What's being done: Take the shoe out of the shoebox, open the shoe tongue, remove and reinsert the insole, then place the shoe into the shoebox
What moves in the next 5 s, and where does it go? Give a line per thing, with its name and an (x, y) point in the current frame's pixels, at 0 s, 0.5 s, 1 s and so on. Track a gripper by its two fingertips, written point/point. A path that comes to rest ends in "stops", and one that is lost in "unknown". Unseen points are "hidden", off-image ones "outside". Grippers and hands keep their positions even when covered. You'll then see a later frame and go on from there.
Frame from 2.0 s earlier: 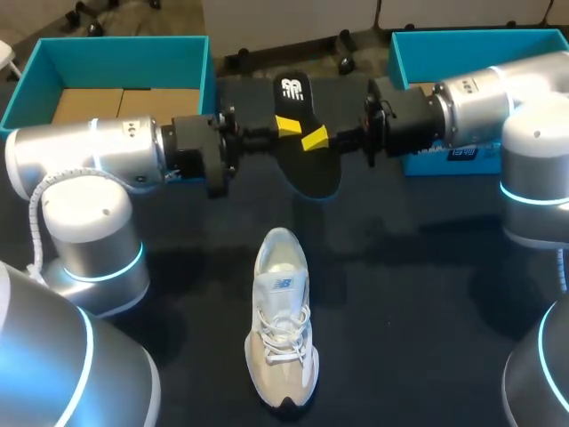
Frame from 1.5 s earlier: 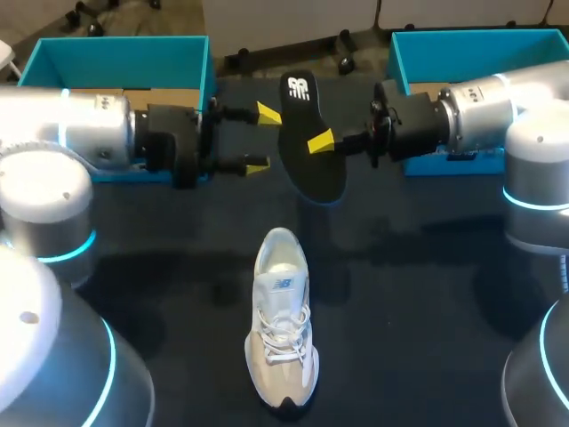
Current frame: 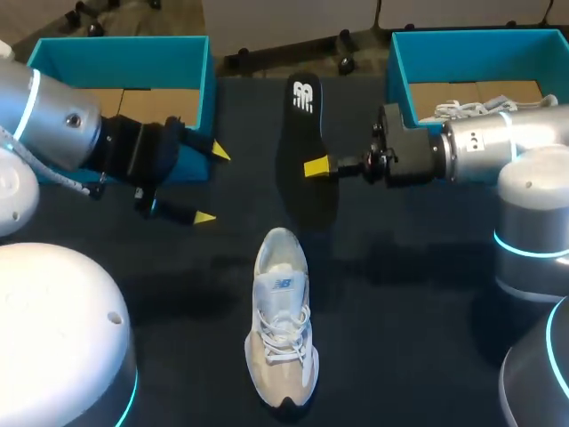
black insole: (306, 156) (296, 160) (290, 165) (285, 178) (276, 183) (270, 190) (267, 191) (267, 196) (274, 200) (280, 207) (283, 209)
robot's left gripper: (225, 163)/(212, 216) (217, 182)/(207, 230) (216, 188)/(208, 236) (220, 214)/(211, 257) (225, 214)/(216, 256) (226, 237)/(218, 277) (230, 246)/(222, 286) (231, 252)/(221, 293) (232, 255)/(221, 295) (236, 255)/(224, 295) (241, 254)/(233, 295)
robot's right gripper: (305, 172)/(305, 173) (295, 180)/(295, 180) (289, 186)/(289, 186) (282, 205)/(283, 205) (276, 205)/(277, 205) (269, 217)/(269, 217) (266, 216)/(266, 215) (265, 221)/(266, 220) (273, 224)/(274, 223) (277, 231)/(277, 230) (281, 229)/(281, 229)

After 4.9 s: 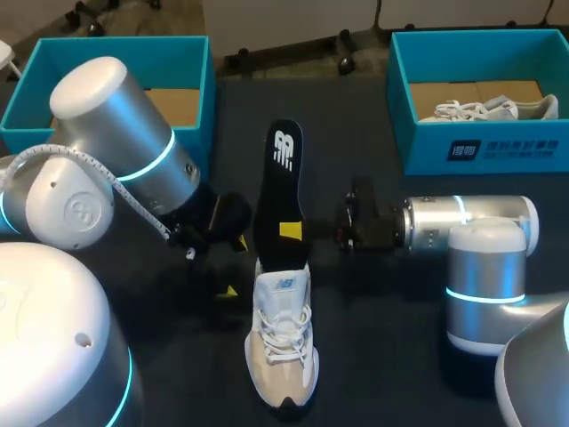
black insole: (283, 207) (285, 214) (284, 227) (281, 239) (279, 241) (281, 242) (283, 243) (283, 247) (281, 255) (280, 262) (282, 268)
robot's right gripper: (280, 229)/(280, 229) (283, 235)/(283, 235) (282, 250)/(282, 249) (278, 263)/(278, 263) (274, 265)/(274, 263) (268, 257)/(269, 252) (268, 244)/(268, 241) (269, 261)/(269, 260) (267, 267)/(267, 265) (266, 250)/(266, 247) (270, 254)/(270, 254)

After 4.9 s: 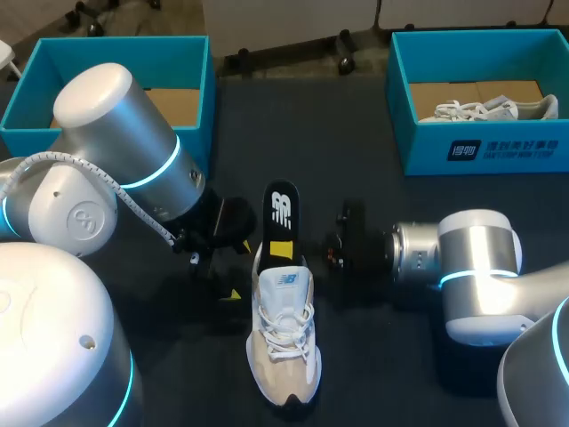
black insole: (282, 265) (283, 282) (281, 282) (282, 288) (282, 298) (283, 299) (286, 303) (287, 311) (287, 312) (289, 316) (290, 321)
robot's right gripper: (270, 249)/(270, 249) (271, 268)/(271, 267) (265, 256)/(265, 253) (269, 249)/(269, 249) (270, 265)/(270, 265) (265, 255)/(265, 251) (268, 250)/(268, 249) (266, 265)/(267, 265) (264, 257)/(266, 253) (266, 257)/(266, 257) (263, 269)/(264, 268)

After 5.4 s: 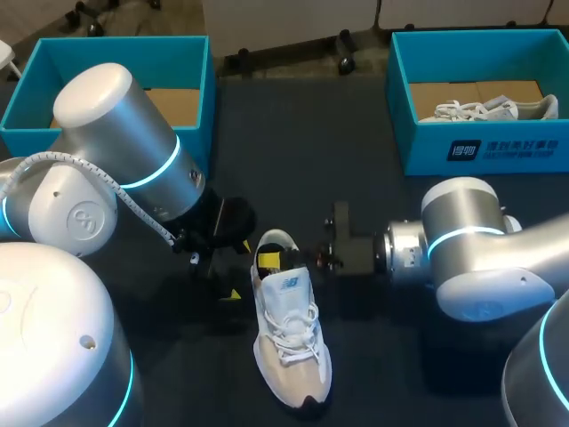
robot's left gripper: (244, 255)/(236, 297) (244, 255)/(236, 297) (244, 255)/(236, 297) (244, 255)/(236, 297) (244, 255)/(236, 297) (244, 252)/(235, 293) (212, 227)/(198, 266) (175, 200)/(160, 238) (160, 192)/(145, 229) (145, 180)/(128, 218) (135, 171)/(116, 208)
robot's right gripper: (258, 260)/(261, 258) (264, 263)/(264, 263) (259, 264)/(262, 261) (263, 257)/(266, 252) (275, 252)/(279, 246) (296, 245)/(302, 240) (312, 238)/(323, 232) (309, 226)/(324, 222) (302, 218)/(319, 217) (301, 220)/(311, 221) (297, 228)/(297, 228)

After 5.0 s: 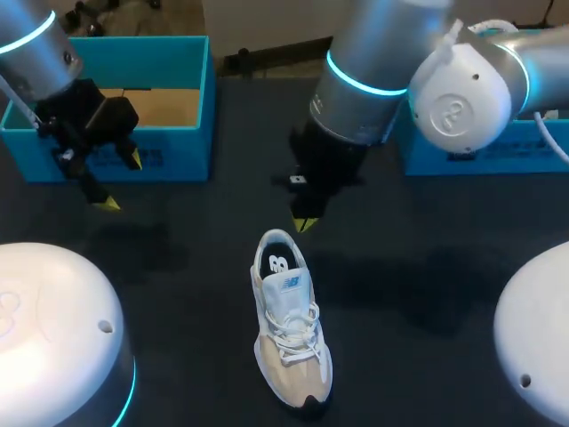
robot's left gripper: (135, 171)/(116, 208) (129, 171)/(107, 207) (105, 162)/(79, 196) stops
robot's right gripper: (297, 228)/(297, 228) (280, 235)/(280, 235) (251, 248)/(251, 248) (252, 254)/(252, 254) (253, 268)/(253, 268) (257, 271)/(257, 271) (260, 269)/(260, 269) (268, 267)/(268, 267) (277, 265)/(277, 265) (288, 265)/(288, 265) (292, 266)/(292, 266)

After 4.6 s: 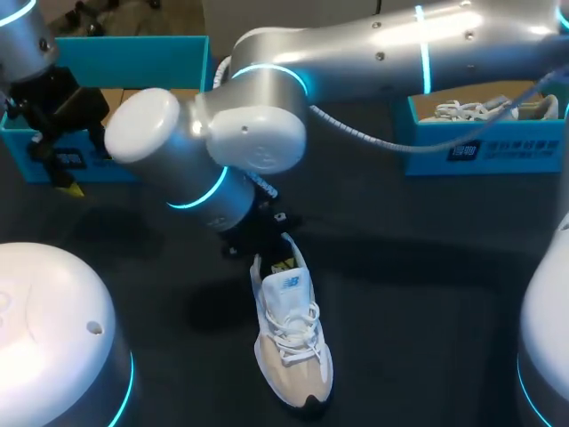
robot's right gripper: (290, 265)/(290, 265) (292, 268)/(292, 268) (292, 266)/(292, 266) (286, 271)/(286, 271) (279, 272)/(279, 272) (285, 270)/(285, 270) (285, 282)/(288, 281) (264, 291)/(302, 284) (258, 293)/(307, 283) (257, 289)/(307, 279) (258, 296)/(310, 289)

